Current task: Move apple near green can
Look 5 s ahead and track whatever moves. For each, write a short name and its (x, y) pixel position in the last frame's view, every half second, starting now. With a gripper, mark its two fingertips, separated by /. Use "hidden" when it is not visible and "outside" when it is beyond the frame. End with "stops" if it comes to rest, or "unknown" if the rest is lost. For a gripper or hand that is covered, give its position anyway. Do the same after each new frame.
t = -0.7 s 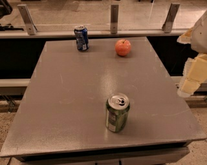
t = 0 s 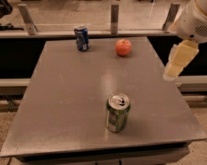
red apple: (123, 47) (123, 47) (123, 47) (123, 47) (123, 47) (123, 47) (123, 48) (125, 49) (130, 52) (137, 62) (138, 74)
robot gripper: (168, 78)/(169, 30) (151, 69)/(154, 32) (133, 60)/(139, 35) (120, 54)/(127, 37) (116, 55)/(122, 40) (117, 55)/(122, 42) (119, 54)/(123, 43) (122, 55)/(125, 44) (129, 60)/(130, 47) (136, 71)/(135, 56) (140, 84)/(135, 66)

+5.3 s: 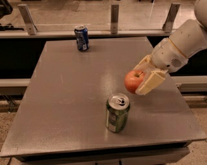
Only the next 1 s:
red apple: (136, 82) (134, 91) (133, 96)
robot gripper: (139, 92)/(132, 72) (138, 102)/(128, 80) (137, 109)/(126, 86)

